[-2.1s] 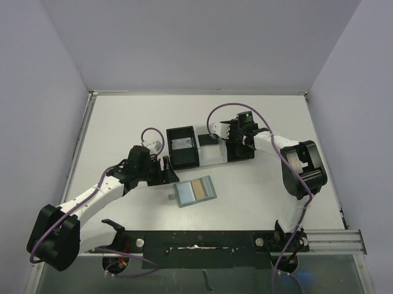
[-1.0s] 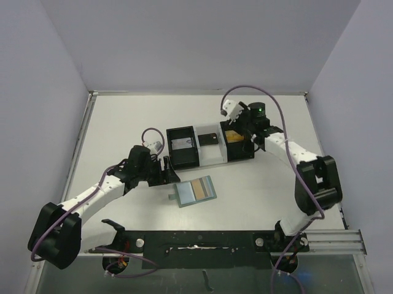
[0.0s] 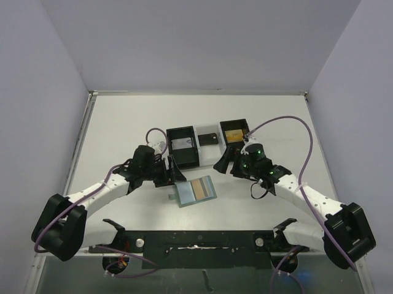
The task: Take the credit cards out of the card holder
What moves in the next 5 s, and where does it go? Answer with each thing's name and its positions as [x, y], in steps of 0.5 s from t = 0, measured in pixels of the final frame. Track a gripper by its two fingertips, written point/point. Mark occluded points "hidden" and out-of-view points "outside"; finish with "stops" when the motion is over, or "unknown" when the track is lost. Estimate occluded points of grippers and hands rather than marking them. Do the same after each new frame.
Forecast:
robot's left gripper: [176, 183]/[186, 180] [180, 188]/[189, 186] [176, 190]/[184, 188] [176, 194]/[181, 193] stops
robot's right gripper: [215, 166]/[230, 170] [204, 180]/[213, 181] [201, 183]/[207, 184] [201, 185]/[202, 185] [200, 182]/[208, 182] [202, 184]/[205, 184] stops

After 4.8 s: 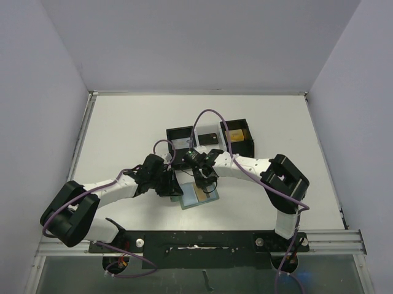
robot's left gripper: [178, 194]/[183, 193] [179, 194]/[183, 193] [179, 194]/[183, 193] [179, 194]/[183, 193] [179, 194]/[183, 193] [175, 193]/[179, 193] [172, 187]/[177, 186] [185, 192]/[189, 191] [185, 196]/[187, 196] stops
robot's right gripper: [202, 187]/[202, 187] [201, 185]/[209, 183] [202, 187]/[206, 186] [201, 187]/[205, 187] [200, 187]/[202, 187] [184, 186]/[187, 186] [192, 185]/[198, 185] [191, 184]/[197, 185] [192, 192]/[195, 193] [194, 193]/[195, 194] [196, 193]/[196, 193]

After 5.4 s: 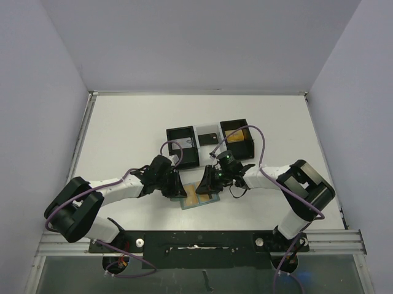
gold credit card: [190, 195] [191, 195] [191, 195] [194, 194] [200, 192] [200, 192] [200, 192] [199, 192] [201, 191] [211, 180] [234, 151]
robot's left gripper: [185, 196]/[186, 196] [184, 196]/[185, 196] [185, 196]/[185, 196] [185, 196]/[185, 196] [185, 195]/[185, 195] [187, 189]/[191, 188] [192, 195]/[192, 195] [192, 195]/[192, 195] [192, 195]/[192, 195] [188, 195]/[188, 195] [181, 185]/[189, 184]
robot's right gripper: [196, 192]/[197, 192] [193, 192]/[196, 193] [193, 193]/[194, 193] [196, 192]/[196, 192] [204, 190]/[204, 190] [203, 191]/[203, 191] [202, 191]/[202, 191] [199, 193]/[200, 193] [197, 192]/[197, 192] [209, 179]/[209, 179] [239, 147]/[239, 147]

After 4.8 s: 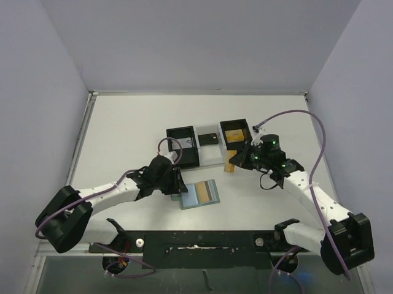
gold credit card: [230, 161] [240, 137] [232, 138] hidden hidden hidden hidden hidden hidden hidden [235, 135]
robot's left gripper: [183, 191]/[187, 191] [173, 180]/[184, 178] [168, 178]/[180, 176] [168, 180]/[179, 177] [167, 180]/[179, 178] [168, 183]/[179, 180] [169, 185]/[180, 182] [169, 187]/[181, 185] [170, 189]/[181, 187] stops
robot's right gripper: [229, 161]/[229, 161] [243, 137]/[243, 137] [238, 133]/[238, 133] [236, 129]/[236, 129] [234, 130]/[235, 129] [234, 135]/[235, 131] [236, 135]/[237, 128] [236, 136]/[238, 128] [236, 135]/[238, 127] [236, 135]/[238, 126] [234, 127]/[240, 117]

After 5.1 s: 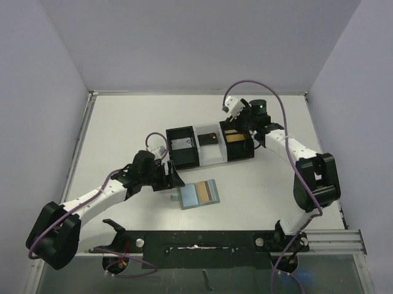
gold credit card with black stripe: [204, 192] [204, 192] [204, 192] [204, 192] [202, 192] [200, 193] [199, 193] [198, 193] stops
robot's left gripper: [173, 187]/[184, 185] [177, 185]/[188, 183] [189, 187]/[196, 184] [194, 186]/[200, 183] [195, 190]/[199, 189] [193, 194]/[196, 192] [195, 193]/[195, 193] [193, 193]/[193, 193] stops
robot's right gripper: [235, 121]/[242, 112] [234, 134]/[242, 133] [210, 176]/[216, 177] [207, 184]/[211, 185] [208, 190]/[209, 190] [206, 190]/[207, 191] [205, 190]/[206, 190] [205, 190]/[206, 190] [206, 190]/[207, 190] [199, 186]/[201, 186] [198, 189]/[201, 189]

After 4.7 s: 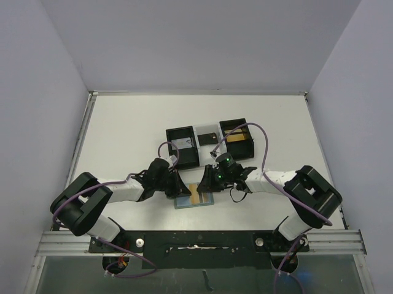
gold credit card with black stripe: [196, 194] [196, 194] [195, 194] [193, 194] [191, 194] [190, 194] [190, 194] [190, 193] [182, 189] [180, 184] [179, 178]
robot's left gripper: [191, 194]/[191, 194] [191, 194]/[191, 193] [190, 194]/[192, 193] [191, 193]/[192, 193] [187, 193]/[187, 193] [186, 193]/[186, 193] [187, 193]/[189, 192] [189, 193]/[189, 193] [181, 191]/[181, 191] [179, 178]/[179, 178] [179, 178]/[179, 178]
robot's right gripper: [198, 189]/[200, 189] [199, 189]/[202, 189] [197, 189]/[200, 189] [197, 189]/[199, 189] [197, 189]/[199, 190] [195, 189]/[198, 189] [192, 192]/[196, 192] [192, 191]/[196, 192] [197, 182]/[203, 183] [219, 146]/[231, 149] [220, 146]/[232, 148]

